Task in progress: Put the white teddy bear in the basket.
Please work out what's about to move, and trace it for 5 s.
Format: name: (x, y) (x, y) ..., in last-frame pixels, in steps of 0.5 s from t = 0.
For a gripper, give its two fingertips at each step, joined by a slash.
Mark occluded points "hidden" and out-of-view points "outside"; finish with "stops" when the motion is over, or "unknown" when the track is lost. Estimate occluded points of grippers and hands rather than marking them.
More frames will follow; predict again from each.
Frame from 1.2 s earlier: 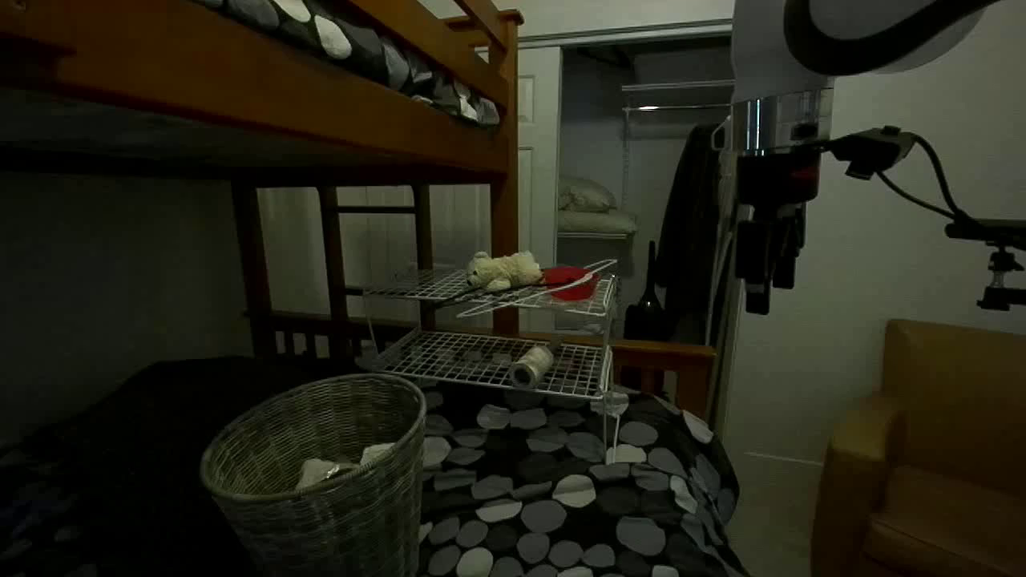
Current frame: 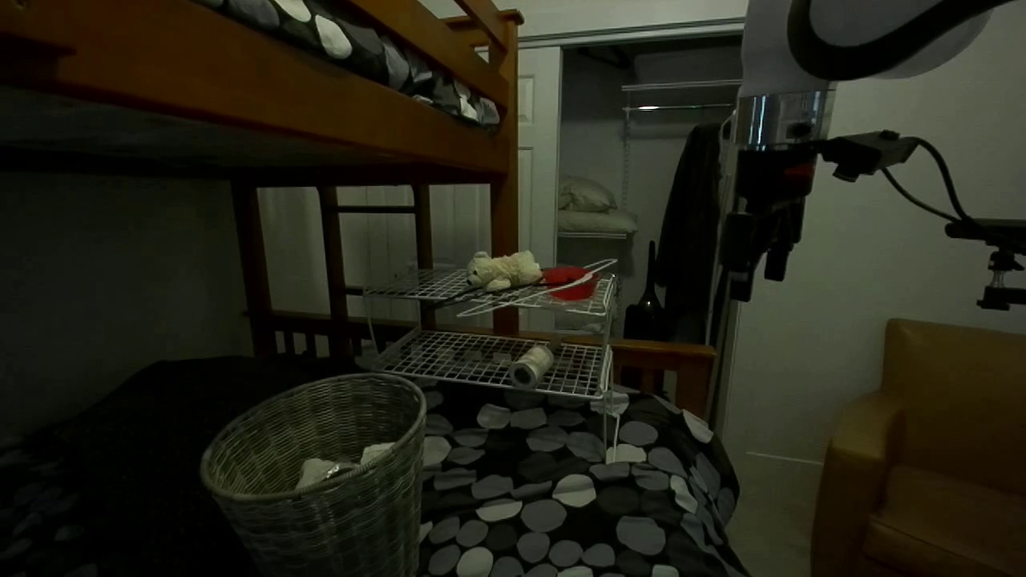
gripper: (772, 281)/(742, 300) (717, 245)/(681, 246) (690, 235)/(656, 231) (679, 231)/(647, 228) (610, 217)/(590, 226) (593, 211)/(578, 225) (573, 218)/(560, 232) (540, 244)/(534, 265) (531, 252)/(526, 271) (526, 272)/(523, 279) (524, 252)/(523, 255)

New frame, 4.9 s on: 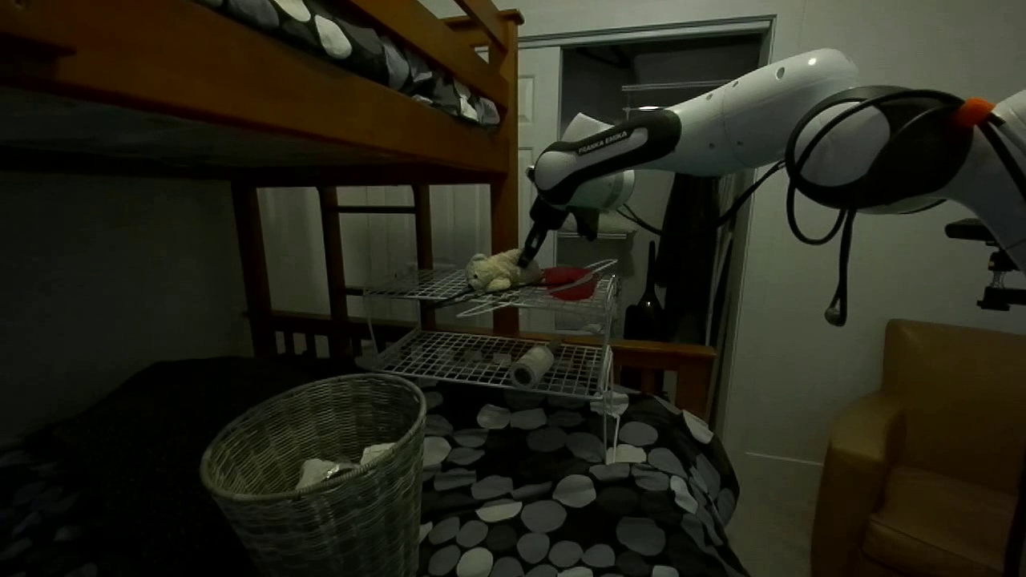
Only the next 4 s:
white teddy bear: (503, 272) (502, 241) (505, 237) (508, 248) (482, 264) (429, 280) (378, 336) (347, 439) (333, 487)
gripper: (523, 264)/(522, 266) (529, 227)/(528, 229) (510, 212)/(510, 214) (528, 240)/(529, 241) (516, 243)/(516, 245) (464, 268)/(464, 270) (395, 282)/(395, 283) (392, 288)/(390, 294) (469, 268)/(467, 277)

